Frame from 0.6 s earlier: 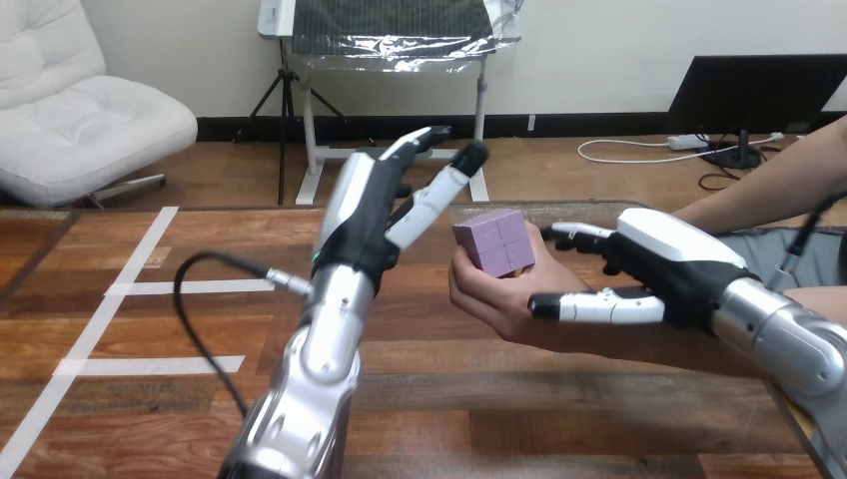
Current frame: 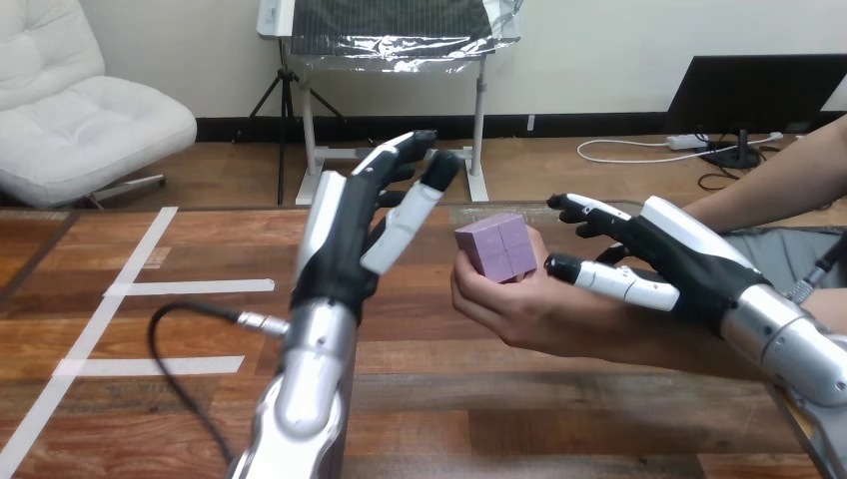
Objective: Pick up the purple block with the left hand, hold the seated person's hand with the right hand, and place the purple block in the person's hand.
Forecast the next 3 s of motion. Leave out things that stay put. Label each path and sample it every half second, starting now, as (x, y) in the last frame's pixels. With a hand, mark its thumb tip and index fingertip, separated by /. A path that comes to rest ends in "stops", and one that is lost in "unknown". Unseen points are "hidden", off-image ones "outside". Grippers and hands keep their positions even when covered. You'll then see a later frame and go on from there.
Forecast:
purple block: (498, 247) (499, 251) (501, 255) (496, 269) (503, 279) (504, 292) (503, 298)
left robot hand: (450, 157)/(433, 136) (392, 174)/(395, 149) (335, 190)/(356, 162) (277, 210)/(320, 177) (232, 245)/(296, 214) (189, 283)/(275, 233) (197, 310)/(280, 254)
right robot hand: (548, 265)/(551, 201) (570, 244)/(549, 192) (592, 223)/(547, 183) (643, 229)/(548, 179) (716, 265)/(557, 184) (789, 303)/(573, 173) (806, 330)/(579, 188)
person's hand: (532, 230)/(462, 254) (534, 233)/(464, 258) (535, 236)/(466, 261) (528, 243)/(462, 277) (536, 258)/(467, 288) (539, 273)/(470, 303) (539, 280)/(469, 308)

